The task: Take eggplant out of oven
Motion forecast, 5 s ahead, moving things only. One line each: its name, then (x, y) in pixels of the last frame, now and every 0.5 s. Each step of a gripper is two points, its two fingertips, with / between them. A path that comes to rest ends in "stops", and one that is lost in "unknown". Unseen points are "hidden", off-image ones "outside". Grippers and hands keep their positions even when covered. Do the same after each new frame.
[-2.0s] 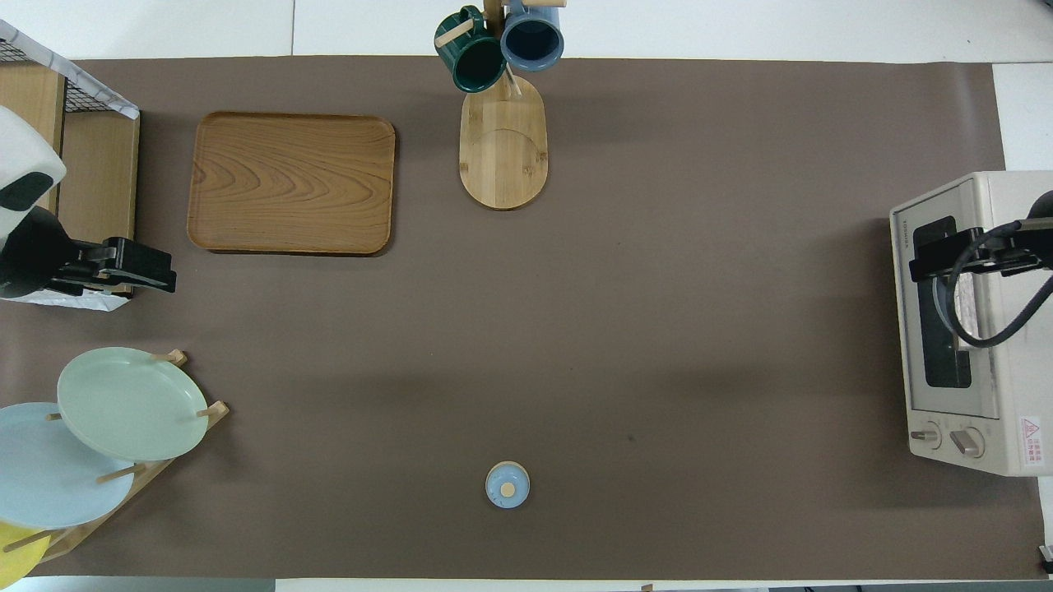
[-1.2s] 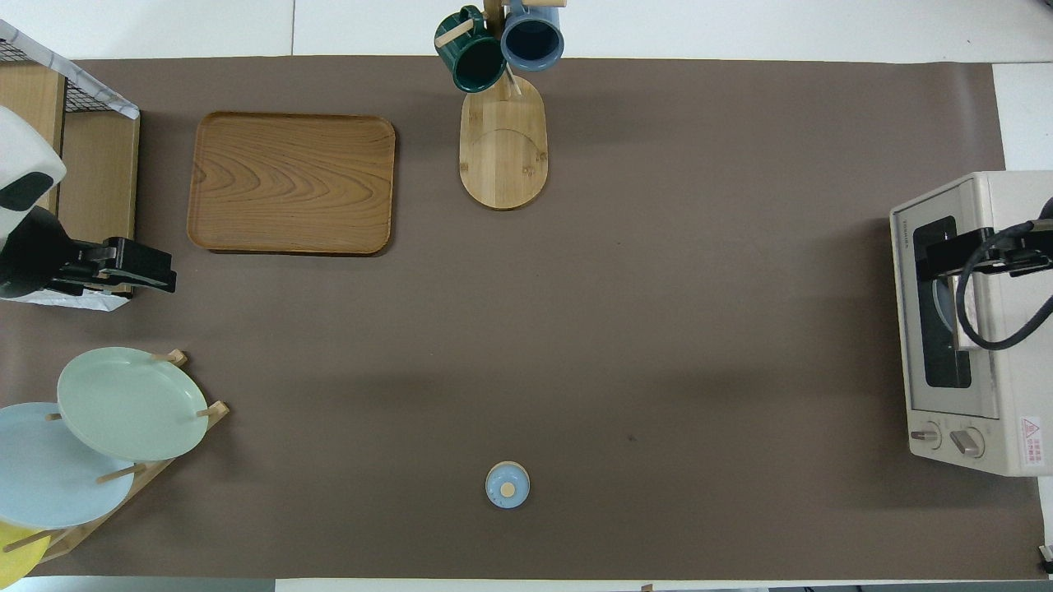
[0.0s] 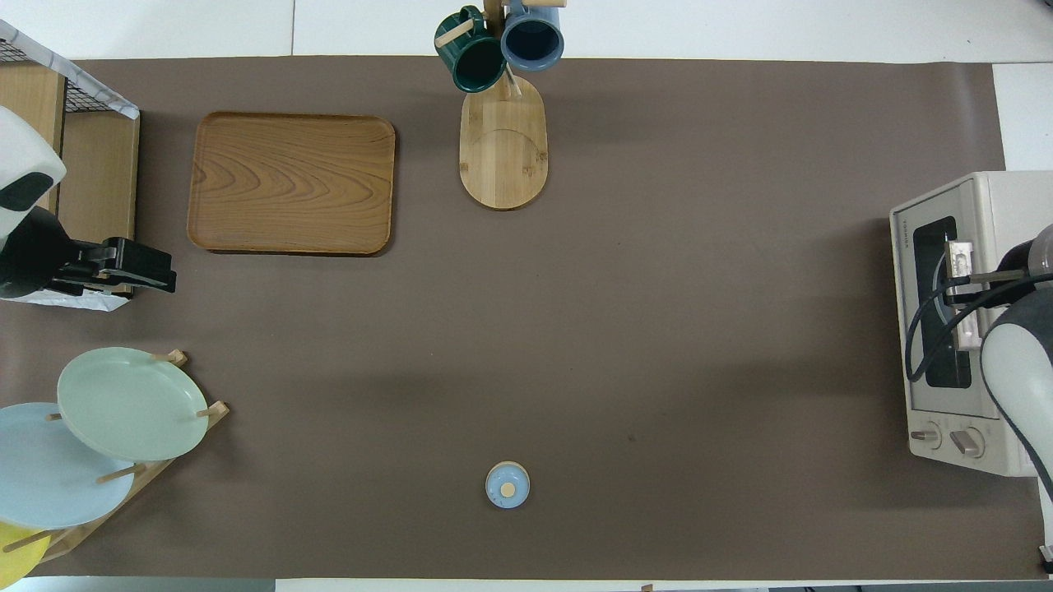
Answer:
toaster oven door: (944, 301) (944, 301) (939, 301) (927, 301) (904, 302) (881, 304) (865, 305) (853, 307) stops
robot's right gripper: (967, 300)/(966, 300) (972, 301)/(972, 301) (973, 305)/(973, 305) (936, 304)/(936, 304) (904, 304)/(903, 304) (851, 295)/(851, 295) (808, 290)/(808, 290) (791, 291)/(790, 291) (787, 285)/(786, 285) (791, 271)/(790, 271) (839, 284)/(810, 284)

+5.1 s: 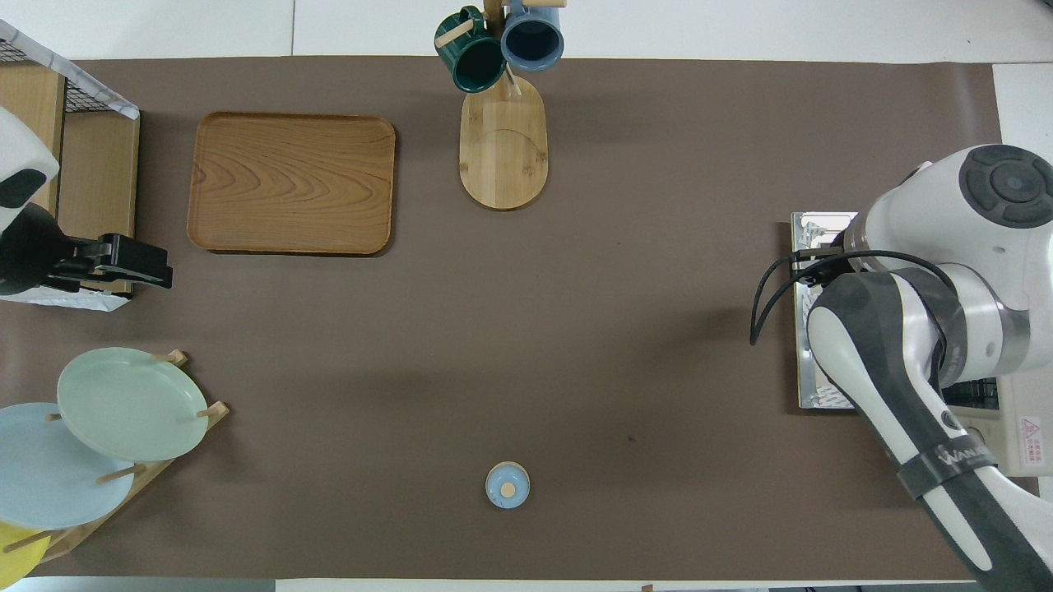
light blue plate: hidden hidden hidden hidden (931, 289) (931, 289) (928, 294) (906, 312) (745, 292) (591, 324) (526, 348)
purple eggplant: hidden hidden hidden hidden (918, 289) (918, 289) (916, 291) hidden (761, 288) (595, 318) (511, 351)
robot's right gripper: (845, 283)/(808, 284) (856, 280)/(816, 284) (883, 302)/(851, 305) (879, 312)/(849, 315) (887, 313)/(858, 317) (883, 317)/(871, 319) (869, 311)/(867, 311) (774, 303)/(772, 303) (627, 310)/(625, 310) (484, 346)/(482, 346) (473, 340)/(466, 340)

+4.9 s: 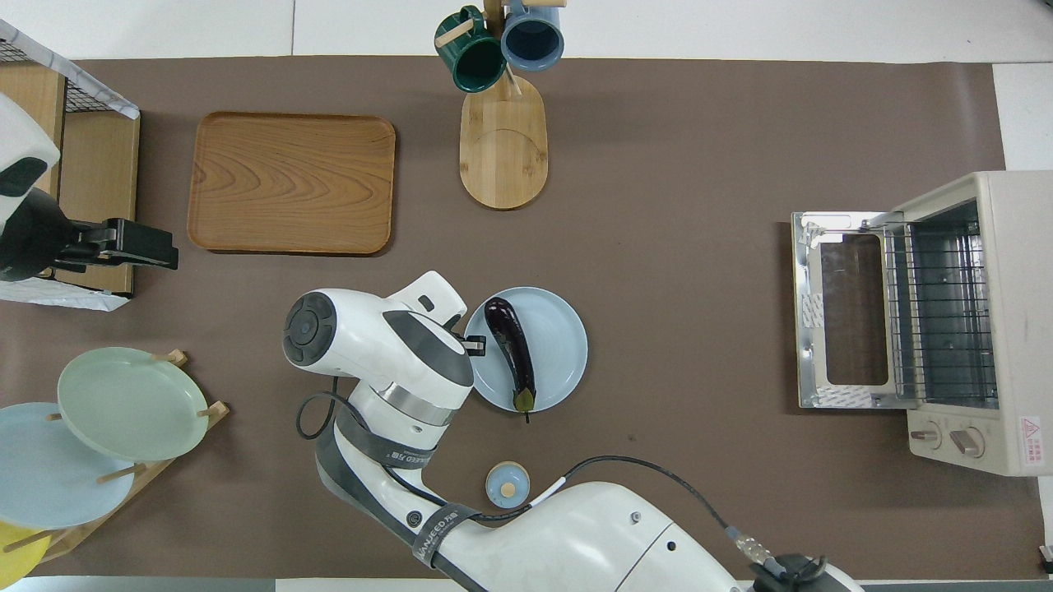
toaster oven door: (849, 309) (849, 309) (849, 309) (849, 309) (849, 309) (849, 309) (850, 309) (866, 306) (909, 301) (919, 301) (944, 301)
purple eggplant: (512, 352) (510, 349) hidden (510, 349) (510, 349) (510, 349) (512, 348) (511, 339) (473, 301) (363, 232) (290, 166)
robot's left gripper: (166, 257)/(79, 261) (168, 254)/(82, 259) (233, 249)/(151, 261) (379, 267)/(304, 284) (520, 300)/(456, 318) (552, 339)/(496, 356) (547, 338)/(505, 351) (535, 336)/(513, 343) (484, 286)/(459, 292) (305, 199)/(281, 202) (304, 167)/(282, 169)
robot's right gripper: (470, 350)/(468, 350) (481, 322)/(445, 319) (592, 297)/(589, 297) (720, 306)/(719, 306) (763, 308)/(762, 308) (781, 307)/(781, 307) (790, 304)/(790, 305) (827, 294)/(826, 295) (912, 288)/(912, 288) (935, 289)/(934, 289) (961, 302)/(960, 303)

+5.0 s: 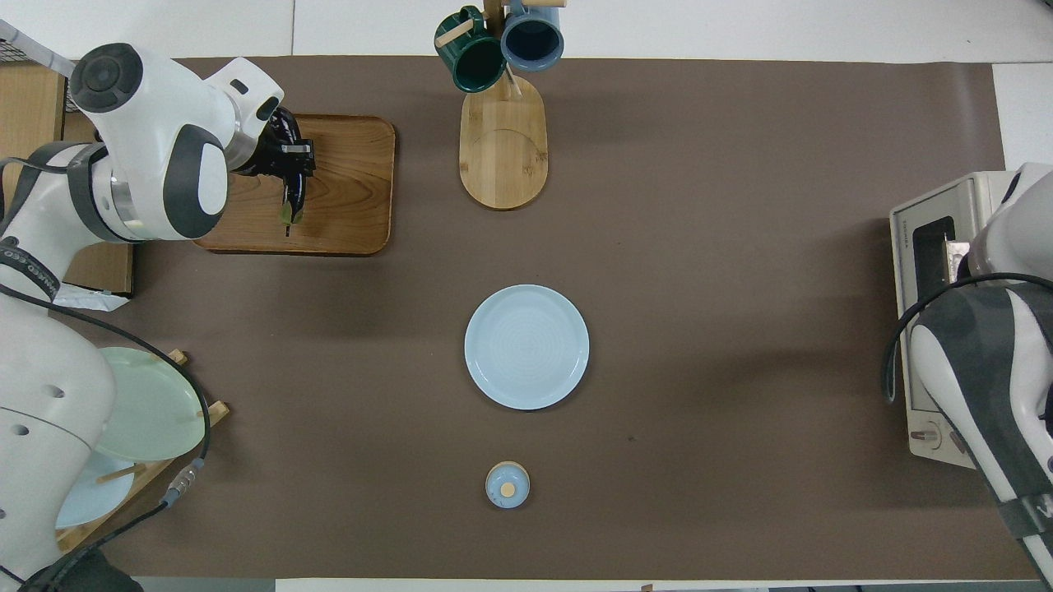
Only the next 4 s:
robot's left gripper: (304, 167)/(282, 169) (312, 168)/(291, 170) (315, 178)/(293, 180) (325, 175)/(270, 179) (289, 163)/(227, 168) (195, 190)/(112, 195) (175, 253)/(84, 259) (189, 272)/(101, 280) (168, 270)/(78, 283)
robot's right gripper: (961, 302)/(960, 303) (957, 315)/(951, 317) (996, 291)/(937, 304) (996, 262)/(909, 275) (1011, 259)/(922, 270) stops

